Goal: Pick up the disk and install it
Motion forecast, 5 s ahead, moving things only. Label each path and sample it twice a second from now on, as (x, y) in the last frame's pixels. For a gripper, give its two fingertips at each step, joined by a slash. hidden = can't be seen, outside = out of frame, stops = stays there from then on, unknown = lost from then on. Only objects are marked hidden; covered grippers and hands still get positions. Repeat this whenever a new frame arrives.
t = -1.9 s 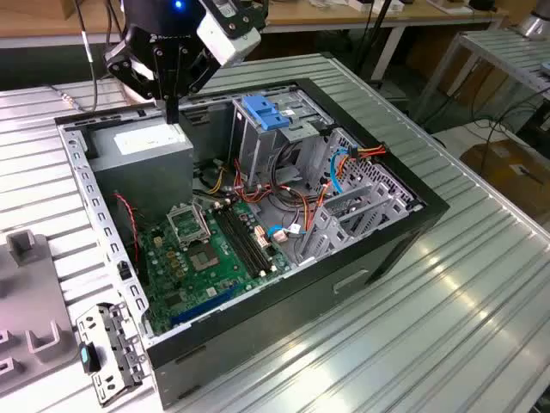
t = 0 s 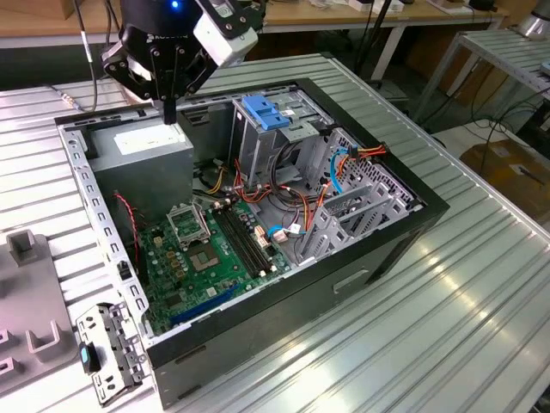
gripper: (172, 123)/(171, 123) (170, 123)/(170, 123) (165, 124)/(165, 124) (163, 125)/(162, 125) (159, 125)/(159, 125) (156, 126)/(156, 126) (153, 127)/(152, 127) (150, 128)/(149, 128) (147, 128)/(146, 128) (145, 129)/(144, 129) (142, 129)/(141, 129)

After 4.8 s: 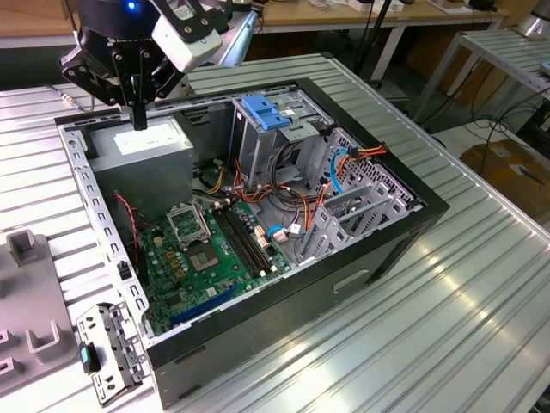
gripper: (143, 129)/(142, 129) (140, 130)/(140, 130) (138, 130)/(138, 130) (135, 131)/(135, 131) (133, 131)/(132, 132) (130, 132)/(130, 132) (128, 133)/(127, 133) (125, 133)/(125, 133) (122, 134)/(122, 134) (119, 135)/(119, 135) (116, 135)/(116, 135)

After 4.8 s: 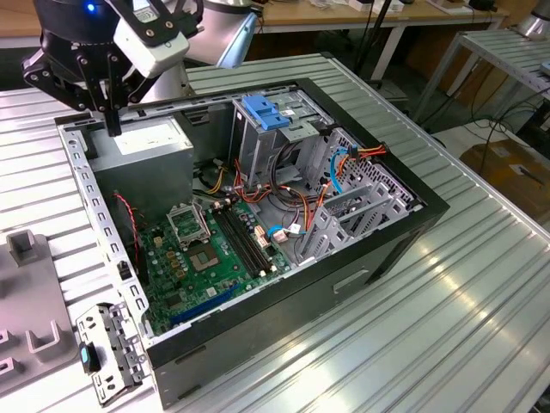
gripper: (118, 135)/(117, 135) (114, 136)/(114, 136) (111, 136)/(111, 136) (107, 137)/(106, 137) (104, 138)/(104, 138) (101, 139)/(100, 139) (98, 139)/(97, 140) (95, 140)/(94, 140) (92, 141)/(92, 141) (90, 141)/(89, 141) (87, 142)/(86, 142)

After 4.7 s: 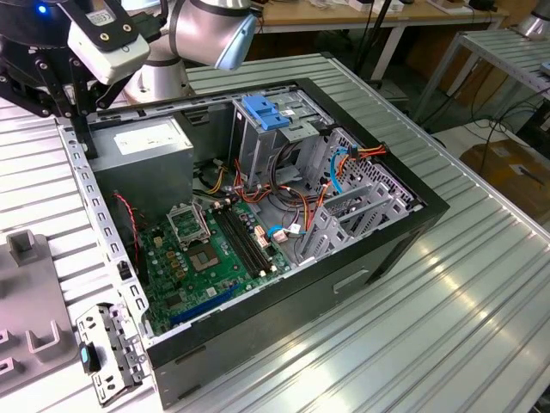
gripper: (88, 142)/(88, 142) (86, 142)/(85, 142) (83, 143)/(83, 143) (79, 144)/(78, 144) (77, 144)/(76, 145) (76, 145)/(76, 145) (76, 145)/(76, 145) (80, 144)/(79, 144) (80, 144)/(79, 144) (70, 146)/(69, 146) (63, 147)/(62, 147)

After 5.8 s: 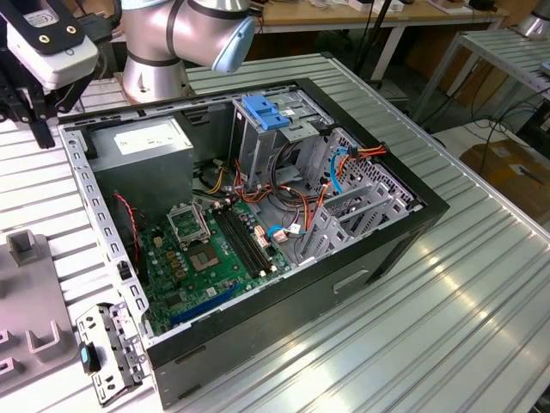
gripper: (51, 147)/(50, 147) (42, 149)/(42, 149) (32, 150)/(31, 150) (25, 151)/(24, 151) (17, 152)/(17, 153) (12, 154)/(12, 154) (6, 155)/(5, 155) outside outside outside outside

